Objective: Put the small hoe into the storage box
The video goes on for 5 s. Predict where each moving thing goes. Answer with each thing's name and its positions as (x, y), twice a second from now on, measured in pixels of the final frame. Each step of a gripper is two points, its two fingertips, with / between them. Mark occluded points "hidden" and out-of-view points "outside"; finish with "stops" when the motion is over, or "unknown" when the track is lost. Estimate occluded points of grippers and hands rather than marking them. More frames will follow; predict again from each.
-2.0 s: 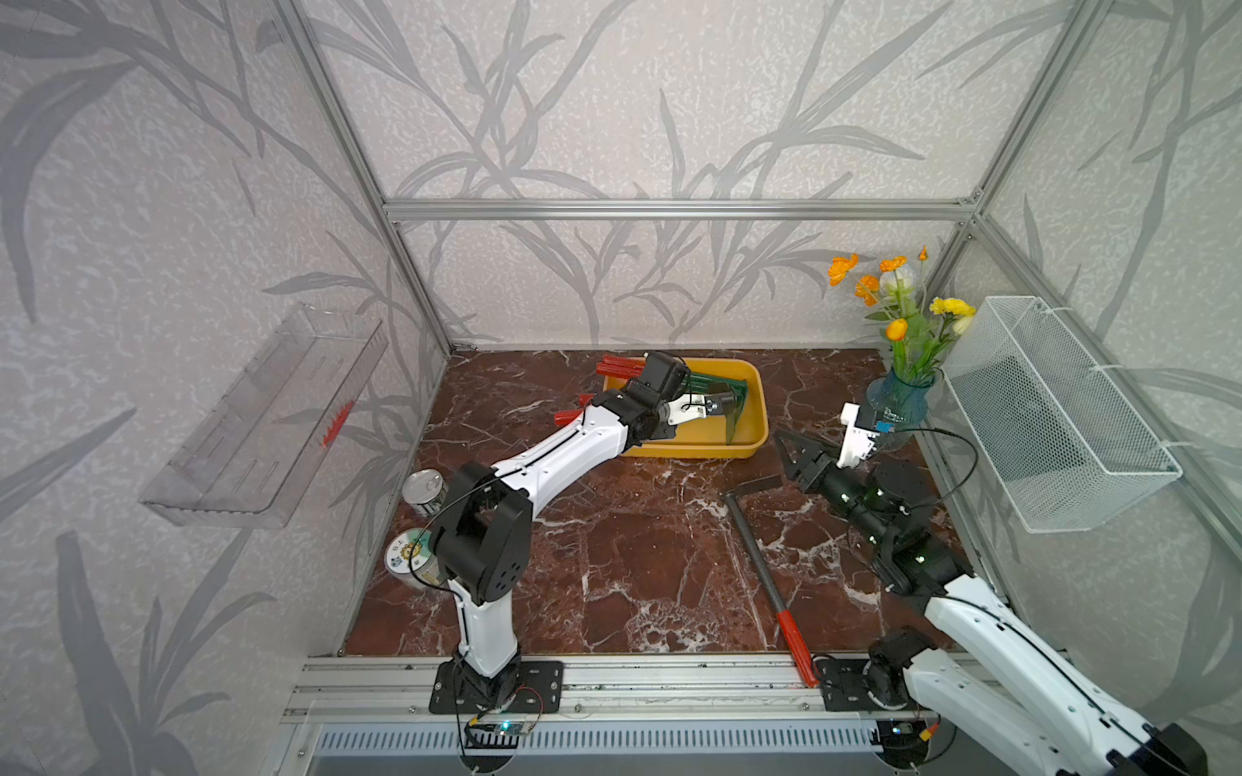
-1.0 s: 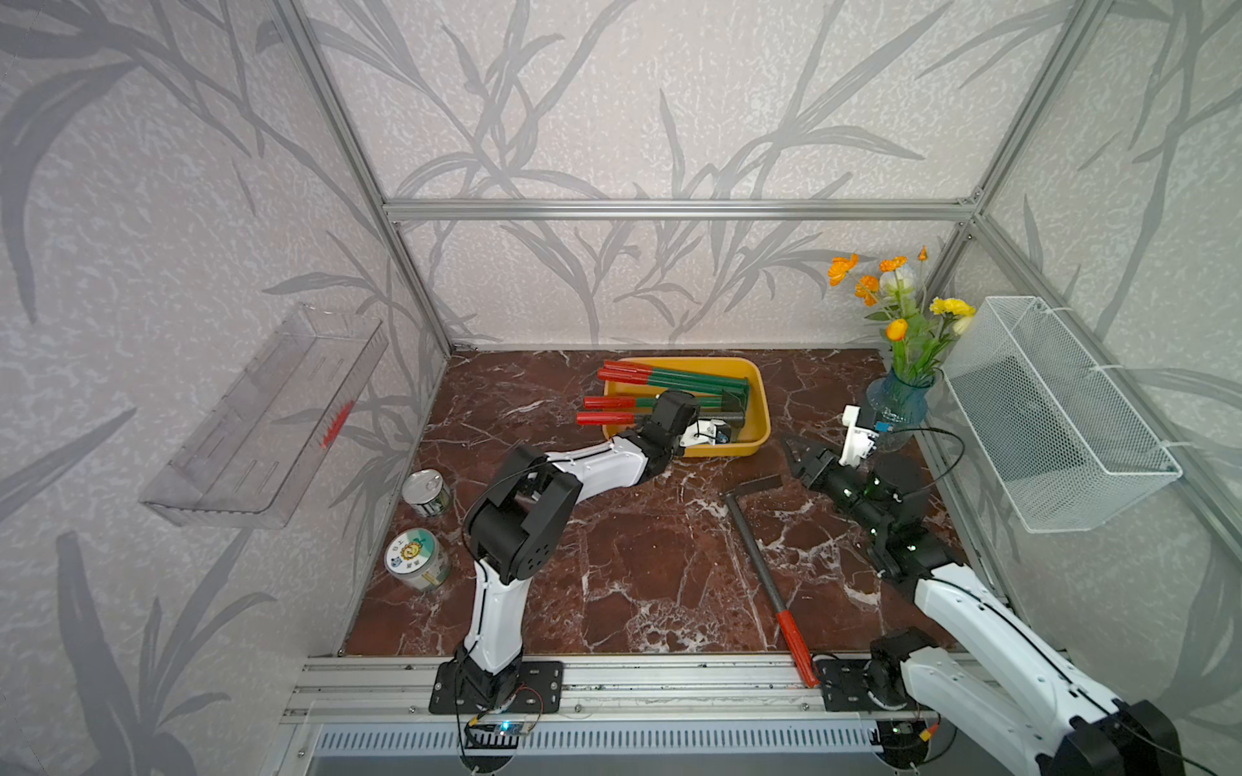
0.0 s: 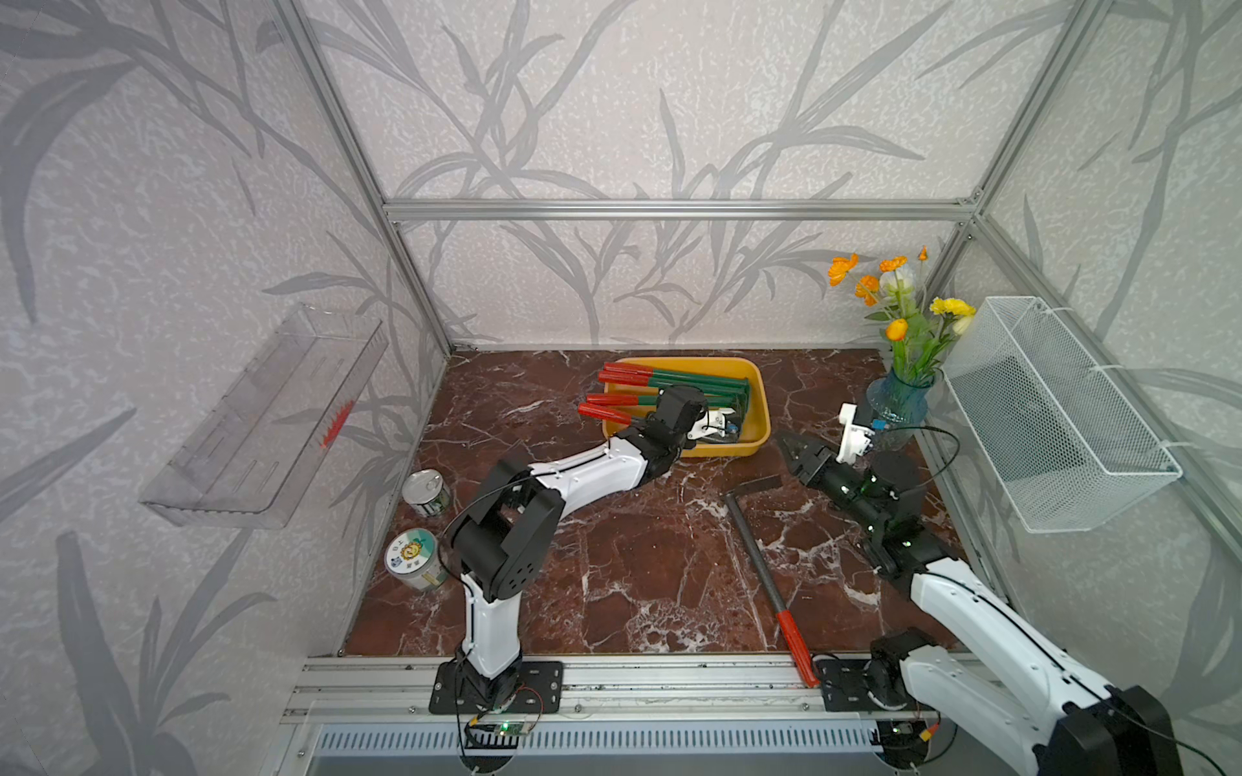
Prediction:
small grey hoe with red handle: (765, 574) (765, 574) (765, 574) (765, 574) (765, 574) (770, 574) (776, 574) (778, 574) (773, 574) (754, 570) (720, 537)
robot's left gripper: (683, 387)/(686, 421) (655, 365)/(694, 392) (686, 490)/(723, 485) (716, 540)/(752, 526) (738, 570)/(771, 552) (765, 582)/(795, 565) (774, 584)/(788, 576) (763, 582)/(782, 576) (762, 582)/(776, 578) (754, 577)/(764, 575) (700, 543)/(709, 547)
robot's right gripper: (779, 433)/(790, 437) (778, 407)/(792, 408) (771, 426)/(785, 429) (787, 440)/(799, 446) (804, 429)/(814, 438) (808, 426)/(817, 436) (812, 428)/(820, 438) (819, 424)/(826, 434) stops

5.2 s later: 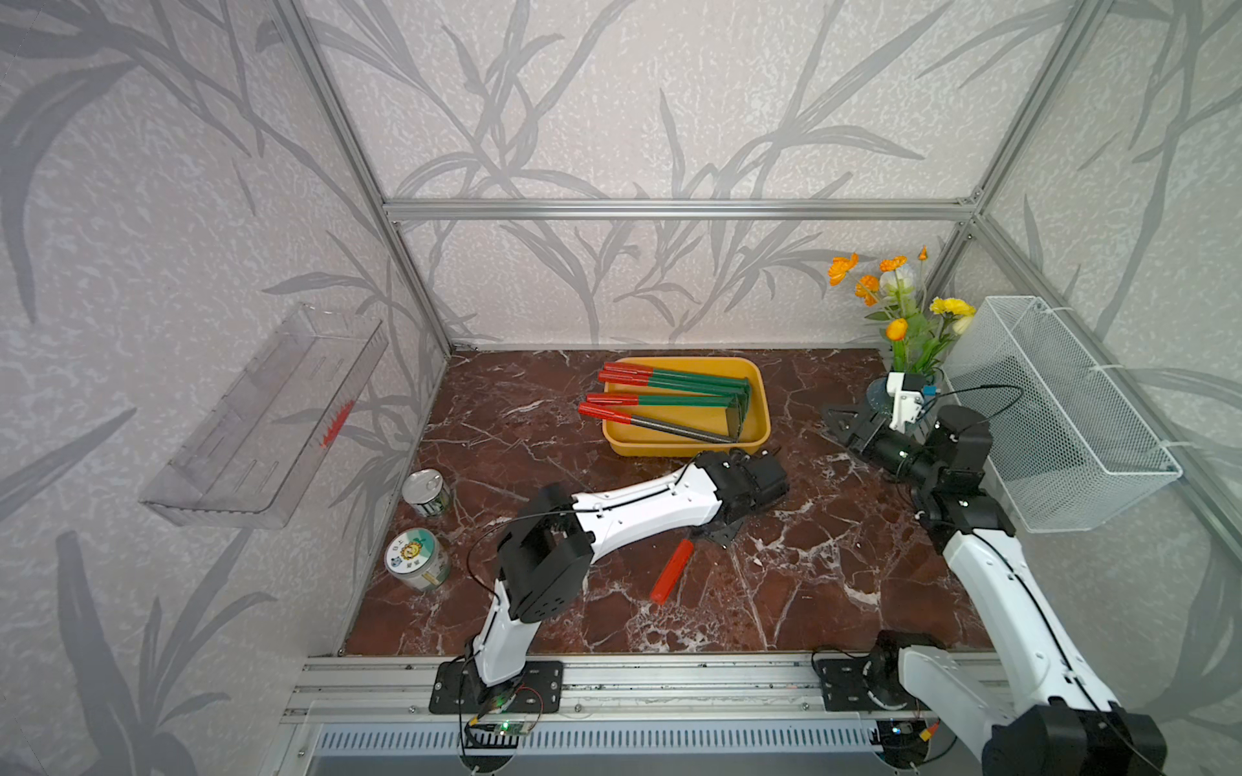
small grey hoe with red handle: (706, 520) (685, 506) (649, 524) (648, 526) (649, 526) (650, 528) (659, 514) (663, 504) (658, 506) stops
robot's left gripper: (698, 518)/(706, 523) (677, 485)/(685, 491) (658, 520)/(658, 520) (627, 530)/(648, 540) (641, 532)/(653, 537) (643, 530)/(650, 534) (651, 503)/(658, 509) (653, 511)/(658, 519) (650, 508)/(654, 517) stops
robot's right gripper: (821, 409)/(829, 416) (789, 430)/(800, 431) (776, 444)/(787, 444) (770, 445)/(781, 446) (770, 439)/(782, 440) (764, 435)/(776, 433) (715, 461)/(725, 445) (699, 461)/(704, 441) (691, 494)/(692, 475) (684, 501)/(685, 484) (673, 513)/(672, 498)

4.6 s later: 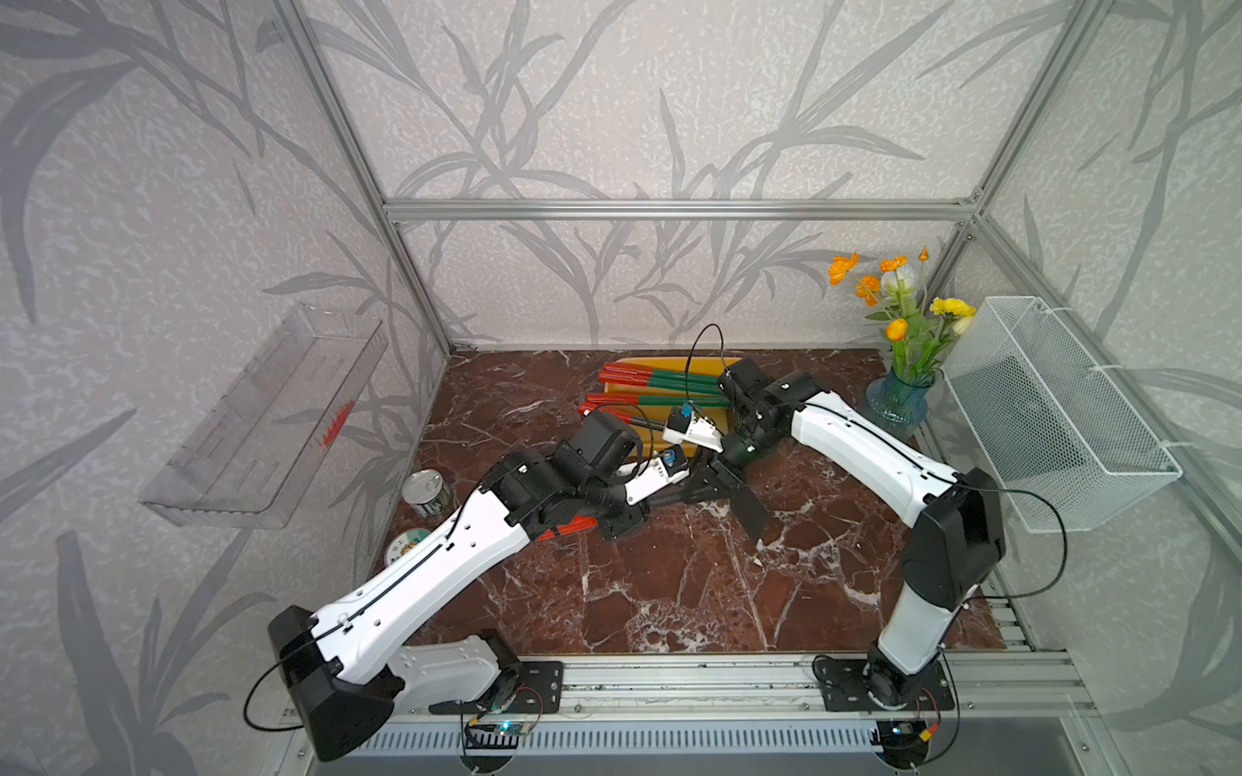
small grey hoe with red handle: (650, 506) (650, 510) (647, 515) (641, 524) (639, 533) (653, 505) (664, 474) (670, 443) (648, 396) (651, 404) (653, 410)
robot's left gripper: (646, 502)/(651, 511) (643, 509)/(647, 518) (633, 512)/(637, 521) (633, 504)/(637, 513) (648, 457)/(648, 457) (612, 453)/(620, 460) (615, 446)/(629, 443) (600, 419)/(611, 411) (573, 427)/(582, 419) stops
robot's right gripper: (683, 502)/(684, 486) (672, 521)/(670, 505) (663, 514)/(661, 508) (656, 527)/(650, 514) (656, 545)/(654, 540) (665, 533)/(666, 527) (692, 478)/(696, 468) (686, 446)/(687, 436) (666, 398)/(667, 388) (669, 403)/(669, 394) (667, 412)/(668, 403)

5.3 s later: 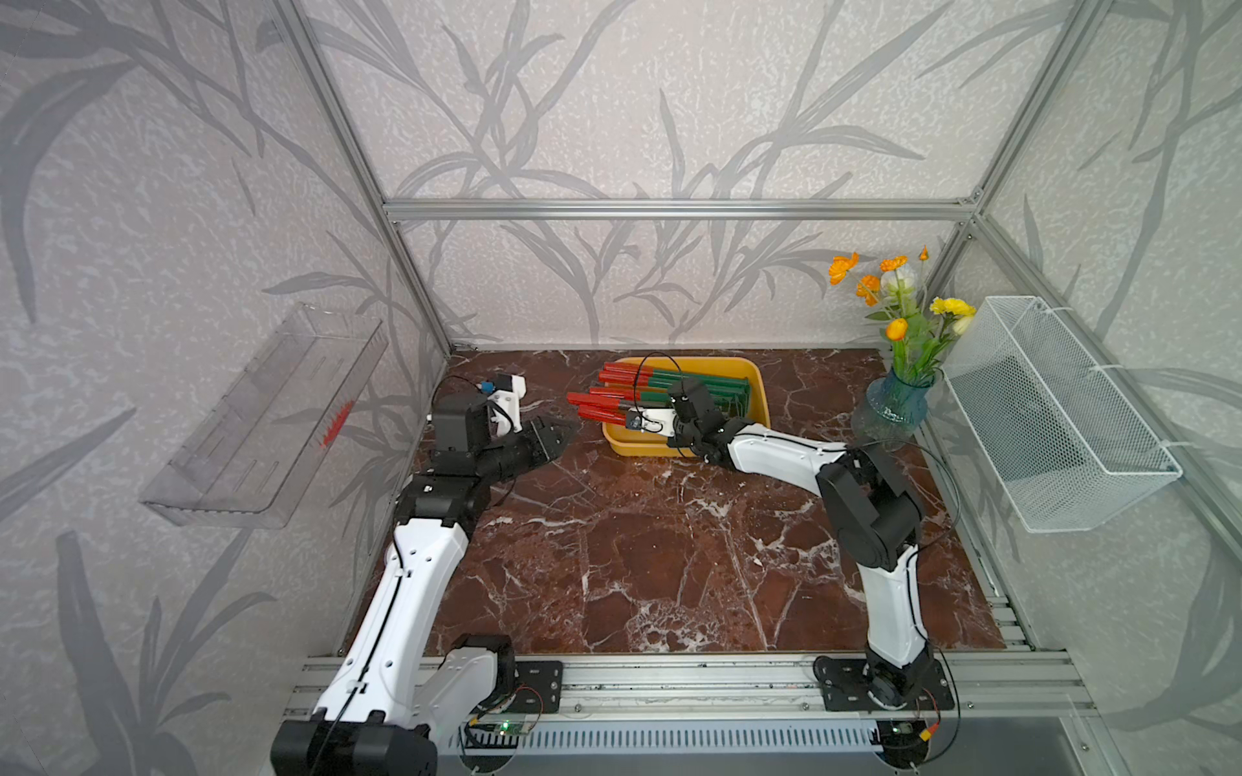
robot's left gripper: (564, 433)/(574, 427) (562, 433)/(572, 428) (561, 434)/(571, 429) (559, 433)/(570, 428) (552, 427)/(565, 422) (543, 436)/(560, 429) (506, 427)/(551, 410) (488, 465)/(536, 453) stops
robot's right gripper: (669, 414)/(669, 405) (669, 415)/(670, 406) (684, 428)/(688, 414) (717, 410)/(717, 410) (723, 419)/(723, 419) (724, 427)/(724, 427) (728, 393)/(767, 365) (799, 448)/(848, 440) (810, 460)/(858, 458) (802, 449)/(849, 446) (802, 449)/(849, 446)

